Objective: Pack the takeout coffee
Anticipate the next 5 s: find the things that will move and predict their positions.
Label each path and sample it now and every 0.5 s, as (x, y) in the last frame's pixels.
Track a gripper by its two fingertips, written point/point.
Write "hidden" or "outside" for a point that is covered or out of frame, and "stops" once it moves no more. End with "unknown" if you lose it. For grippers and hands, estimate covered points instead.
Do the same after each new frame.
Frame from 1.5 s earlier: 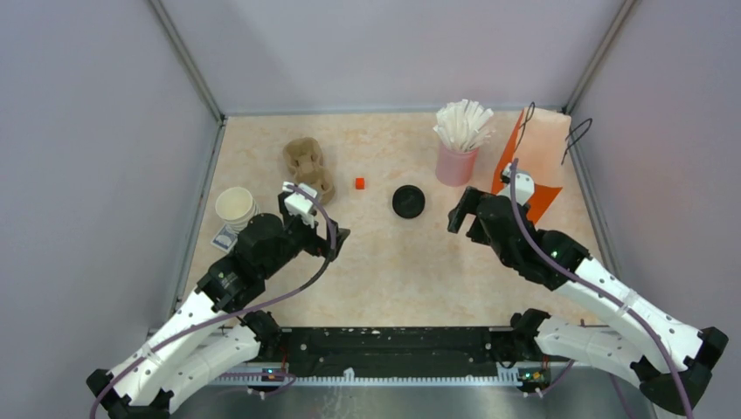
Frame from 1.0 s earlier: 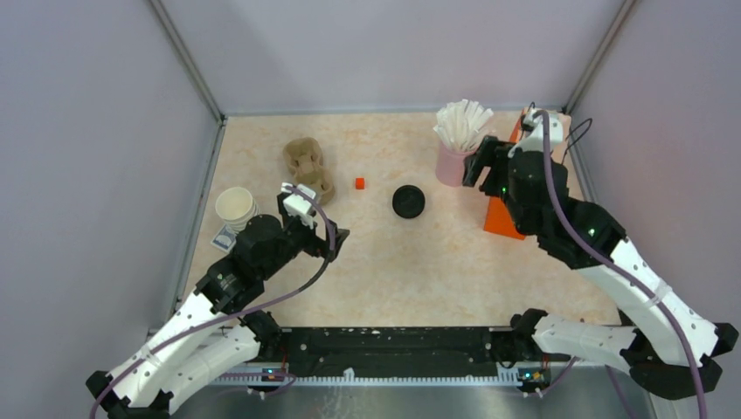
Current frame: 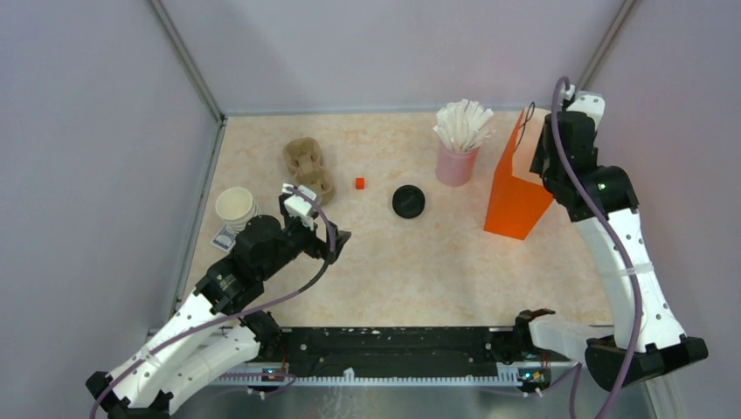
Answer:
white paper cup: (235, 206) hidden hidden hidden hidden hidden hidden hidden hidden (312, 215) (328, 233)
stack of paper cups: (237, 209) (243, 216) (249, 222) (252, 226) (252, 226) (254, 225) (256, 224) (257, 223) (257, 223) (256, 222) (254, 216)
robot's left gripper: (320, 213)/(350, 232) (278, 196)/(315, 201) (242, 189)/(270, 185) (240, 200)/(260, 196) (250, 197)/(256, 196) (243, 197)/(252, 196) (251, 195)/(251, 195) (245, 182)/(245, 182) (250, 151)/(250, 151) (333, 219)/(333, 219) (378, 257)/(382, 259)
robot's right gripper: (546, 156)/(563, 160) (448, 151)/(461, 149) (414, 176)/(425, 173) (413, 186)/(424, 182) (415, 185)/(426, 181) (417, 185)/(429, 180) (418, 188)/(430, 184) (418, 188)/(430, 183) (416, 191)/(428, 187) (425, 194)/(448, 191) (431, 192)/(452, 191)

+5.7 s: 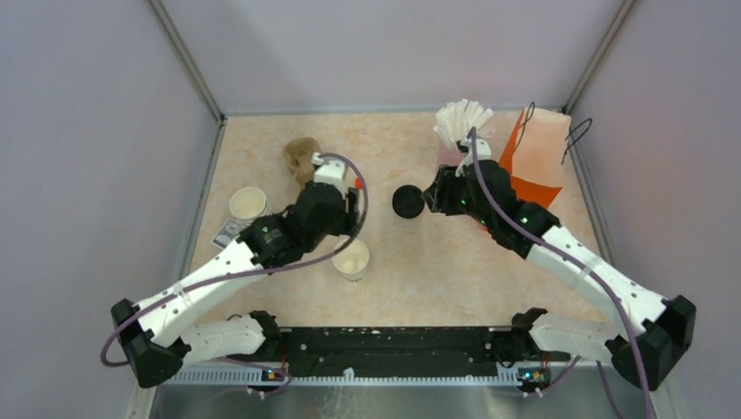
white paper cup: (351, 259) (352, 259) (360, 260) (370, 262) stops
robot's left gripper: (334, 209)/(359, 214) (312, 243)/(322, 244) (337, 257)/(344, 258) (319, 228)/(350, 234) (297, 218)/(331, 229) (298, 218)/(332, 229) (299, 218)/(332, 229) (299, 218)/(333, 229) (299, 218)/(333, 229) (330, 223)/(357, 235) (362, 207)/(383, 215)
robot's right gripper: (424, 194)/(437, 193) (403, 207)/(413, 205) (399, 204)/(408, 202) (393, 210)/(399, 208) (389, 195)/(392, 195) (395, 197)/(395, 197) (395, 197)/(395, 197) (394, 200)/(394, 200) (395, 199)/(395, 199) (395, 187)/(395, 187) (398, 197)/(398, 197)

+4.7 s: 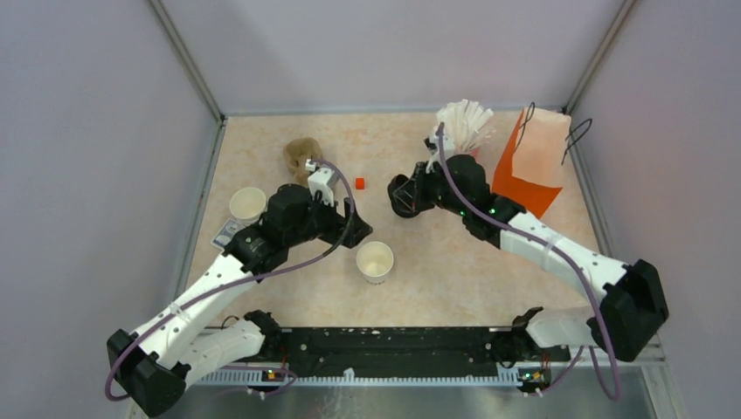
black cup lid: (402, 192) (398, 194) (400, 193) (400, 196) (400, 198) (403, 198) (411, 239) (433, 315) (435, 329) (435, 328) (437, 320)
robot's left gripper: (347, 219)/(371, 228) (366, 204)/(386, 210) (381, 201)/(395, 201) (388, 198)/(395, 196) (394, 199)/(396, 198) (394, 197)/(395, 197) (393, 200)/(394, 200) (375, 200)/(387, 205) (337, 205)/(366, 218) (304, 207)/(337, 220) (300, 209)/(332, 222)
robot's right gripper: (396, 191)/(396, 191) (402, 198)/(402, 198) (404, 201)/(404, 201) (405, 207)/(405, 207) (405, 212)/(405, 212) (403, 214)/(403, 214) (404, 210)/(410, 203) (420, 205)/(426, 205) (421, 278)/(430, 277) (413, 321)/(420, 321) (420, 317)/(420, 317)

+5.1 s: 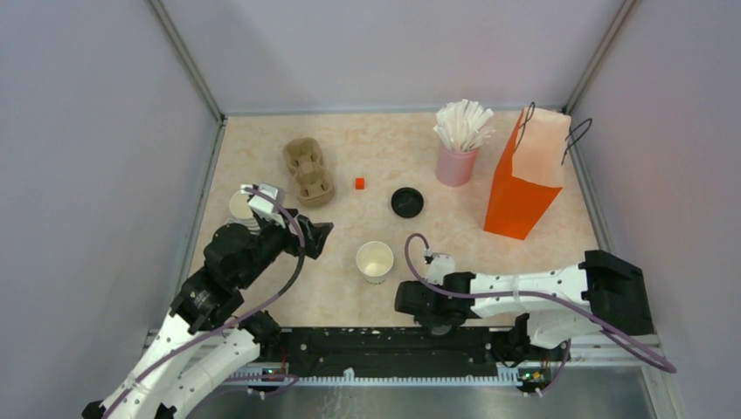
black cup lid: (438, 319) (407, 311) (382, 303) stops
second black cup lid: hidden hidden (407, 240) (402, 235) (397, 231) (389, 226) (378, 220) (374, 213) (376, 209) (380, 224) (387, 262)
robot's left gripper: (300, 209)/(332, 222) (334, 221)/(358, 240) (349, 220)/(371, 239) (355, 218)/(369, 248) (363, 226)/(373, 259) (369, 213)/(379, 249) (375, 212)/(383, 250) (372, 207)/(383, 237) (373, 206)/(387, 236) (375, 209)/(382, 222) (365, 201)/(372, 207)
robot's right gripper: (421, 315)/(421, 315) (405, 267)/(405, 267) (399, 251)/(399, 251) (398, 248)/(398, 248) (399, 240)/(399, 240) (398, 229)/(398, 229) (383, 221)/(383, 221) (378, 216)/(378, 216) (382, 208)/(382, 208) (379, 211)/(379, 211) (391, 222)/(396, 222)

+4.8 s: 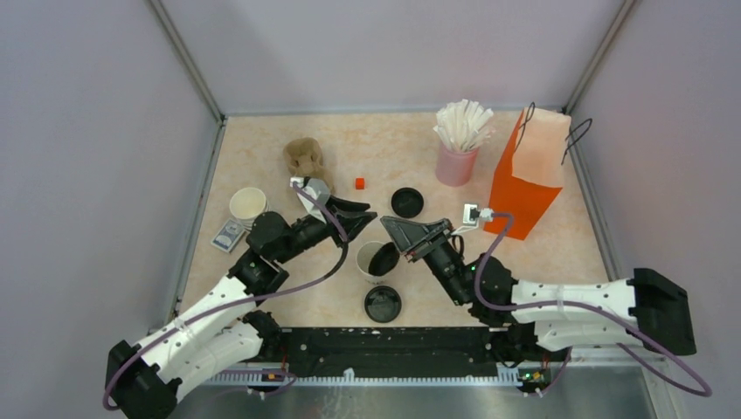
black cup lid: (382, 303) (382, 303) (381, 306) (381, 306) (381, 306) (381, 306) (381, 306) (381, 306) (381, 306) (381, 306) (388, 285)
second black cup lid: (384, 259) (391, 267) (411, 281) (410, 284) (410, 285) (408, 242) (408, 224) (408, 206) stops
robot's left gripper: (370, 204)/(376, 212) (354, 191)/(372, 206) (356, 222)/(372, 236) (332, 219)/(358, 235) (325, 218)/(351, 236) (318, 215)/(347, 231) (317, 215)/(345, 231) (313, 213)/(343, 229) (290, 205)/(325, 217) (289, 206)/(324, 218) (297, 209)/(330, 222)
robot's right gripper: (385, 216)/(387, 216) (396, 248)/(406, 246) (411, 277)/(421, 276) (425, 280)/(433, 280) (424, 275)/(430, 275) (426, 238)/(426, 238) (422, 196)/(423, 196) (421, 198)/(431, 198) (402, 289)/(412, 287) (394, 298)/(405, 297) (405, 290)/(405, 290)

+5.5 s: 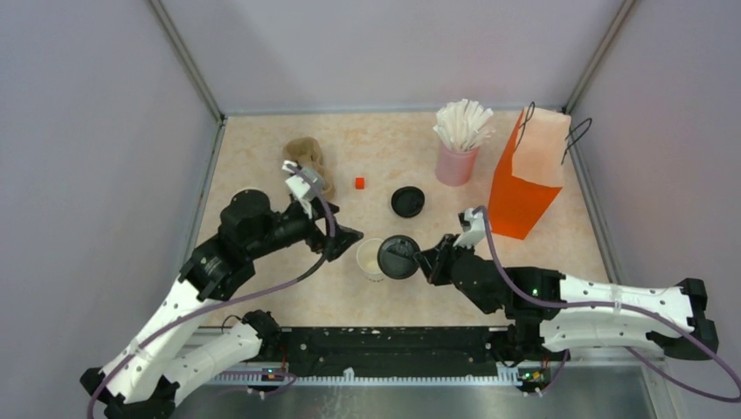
stack of paper cups: (250, 208) (250, 208) (250, 208) (250, 208) (250, 208) (250, 208) (254, 216) (257, 222) (257, 222) (254, 215) (250, 208)
black cup lid: (398, 257) (384, 236) (378, 231) (374, 239) (371, 244) (369, 247) (371, 234) (361, 241) (370, 245) (366, 252) (362, 258)
robot's left gripper: (341, 208)/(364, 232) (358, 213)/(375, 231) (367, 219)/(367, 220) (362, 226)/(364, 228) (356, 233)/(358, 235) (356, 233)/(361, 236) (333, 180)/(365, 193) (322, 176)/(350, 184) (323, 208)/(347, 217) (324, 233)/(346, 239) (325, 246)/(345, 250)
robot's right gripper: (417, 253)/(417, 253) (399, 229)/(399, 229) (386, 230)/(401, 224) (381, 257)/(386, 235) (380, 272)/(375, 259) (377, 264)/(377, 264) (362, 262)/(362, 262) (367, 239)/(367, 239) (377, 236)/(377, 236) (372, 243)/(372, 243) (370, 245)/(370, 245)

